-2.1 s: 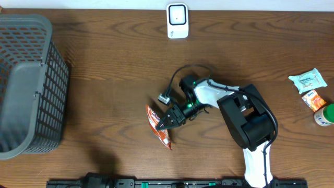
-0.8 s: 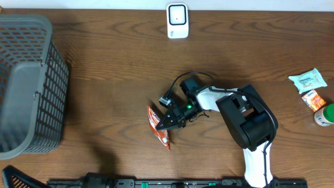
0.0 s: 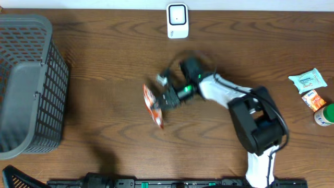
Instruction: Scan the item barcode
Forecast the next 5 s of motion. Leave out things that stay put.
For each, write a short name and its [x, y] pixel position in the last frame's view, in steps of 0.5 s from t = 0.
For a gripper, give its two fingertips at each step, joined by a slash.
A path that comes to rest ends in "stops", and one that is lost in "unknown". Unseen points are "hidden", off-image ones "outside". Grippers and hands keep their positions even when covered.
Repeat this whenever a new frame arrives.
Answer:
red-orange candy bar: [153, 106] [164, 53] hidden hidden [188, 30] hidden hidden [283, 86] stops
robot's left gripper: outside/[10, 164] outside/[10, 163] outside/[16, 155] outside/[27, 143] outside/[30, 139] outside/[27, 139] stops
robot's right gripper: [150, 104]/[150, 104] [164, 52]/[164, 52] [179, 20]/[179, 20] [186, 18]/[186, 18] [187, 27]/[187, 27] [205, 38]/[205, 38] [254, 68]/[254, 68] [282, 86]/[304, 84] [273, 51]/[304, 54] [268, 49]/[307, 54] [300, 98]/outside

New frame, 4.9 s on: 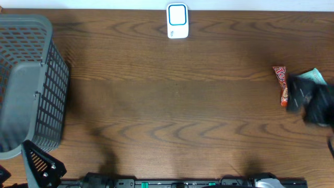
robot's left gripper: outside/[27, 139] outside/[27, 139] outside/[27, 139] outside/[27, 139] outside/[27, 139] outside/[27, 139] outside/[27, 139] outside/[27, 139] outside/[27, 139] [29, 125]/[67, 114] [66, 107]/[95, 99]
robot's right gripper: [291, 80]/outside outside outside [293, 173]/outside [271, 117]/[313, 115] [247, 102]/[280, 99] [238, 106]/[268, 103] stops

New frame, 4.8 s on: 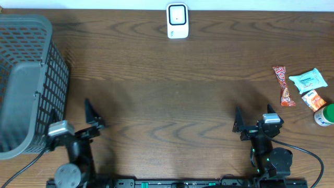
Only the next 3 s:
robot's left gripper: [56, 109]/[87, 99] [70, 109]/[98, 101] [71, 113]/[98, 104] [74, 112]/[101, 104] stops

